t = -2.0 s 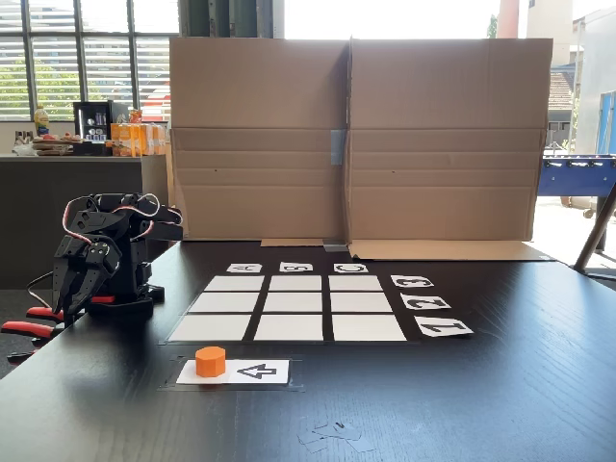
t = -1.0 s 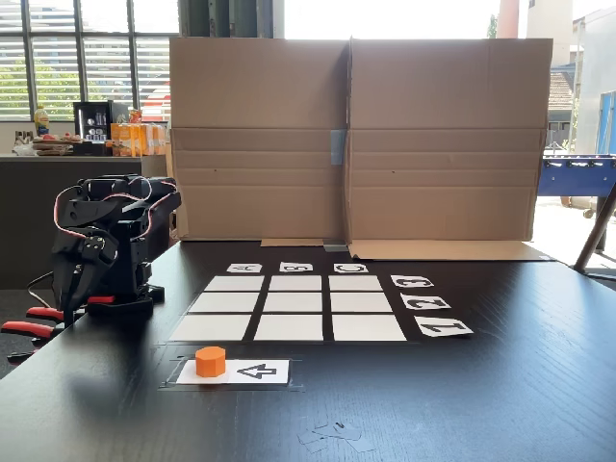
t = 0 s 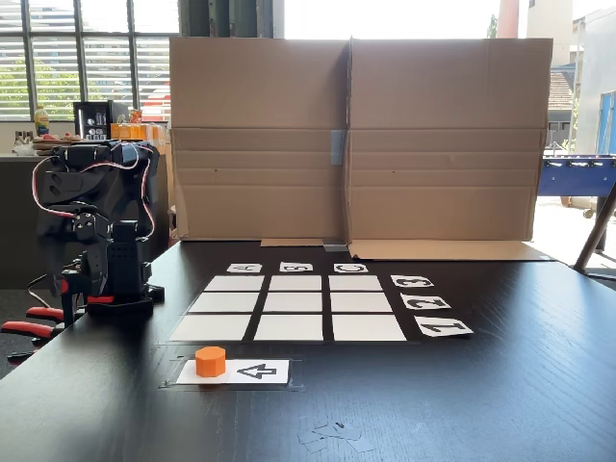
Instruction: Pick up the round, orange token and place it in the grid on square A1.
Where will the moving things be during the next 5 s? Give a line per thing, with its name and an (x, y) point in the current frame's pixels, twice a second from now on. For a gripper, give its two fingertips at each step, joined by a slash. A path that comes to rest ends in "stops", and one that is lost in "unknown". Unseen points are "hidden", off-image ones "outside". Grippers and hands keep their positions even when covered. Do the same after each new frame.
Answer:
orange token: (211, 362) (211, 362) (211, 362) (211, 362) (211, 362) (211, 362) (211, 362) (211, 362) (211, 362) (207, 353) (190, 306)
black robot gripper: (58, 296)/(100, 295) (97, 315)/(147, 308) (136, 334)/(195, 322) (158, 349)/(221, 334) (176, 355)/(238, 338) (181, 365)/(243, 346) (189, 370)/(250, 351) (192, 371)/(244, 356) (193, 372)/(236, 361) (191, 363)/(226, 356) (174, 316)/(209, 309)

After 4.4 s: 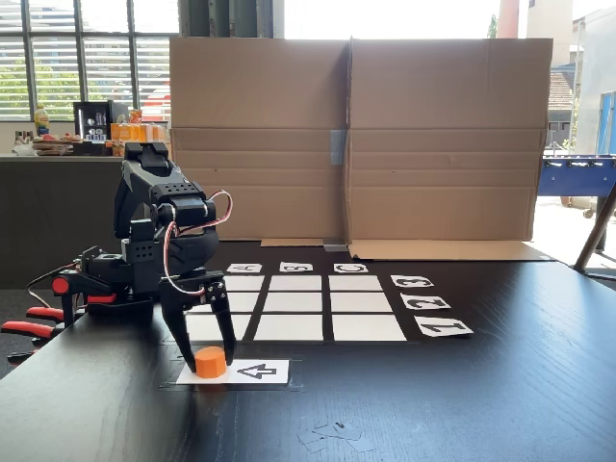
orange token: (211, 362) (193, 315) (175, 268) (174, 258) (188, 283) (197, 303) (203, 314) (205, 317) stops
black robot gripper: (194, 373)/(229, 366) (178, 325)/(212, 319) (161, 278)/(195, 272) (160, 268)/(193, 262) (174, 292)/(204, 285) (183, 312)/(211, 306) (189, 323)/(217, 316) (190, 327)/(224, 315) (190, 329)/(233, 312) (189, 332)/(241, 308) (156, 308)/(222, 283)

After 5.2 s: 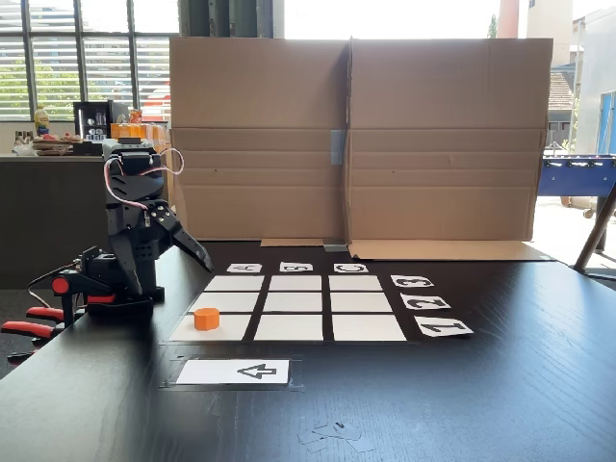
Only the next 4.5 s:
black robot gripper: (140, 295)/(212, 271) (116, 287)/(177, 271) (93, 278)/(142, 271) (74, 278)/(113, 279) (71, 310)/(107, 310) (66, 323)/(93, 322) (60, 321)/(67, 322) stops

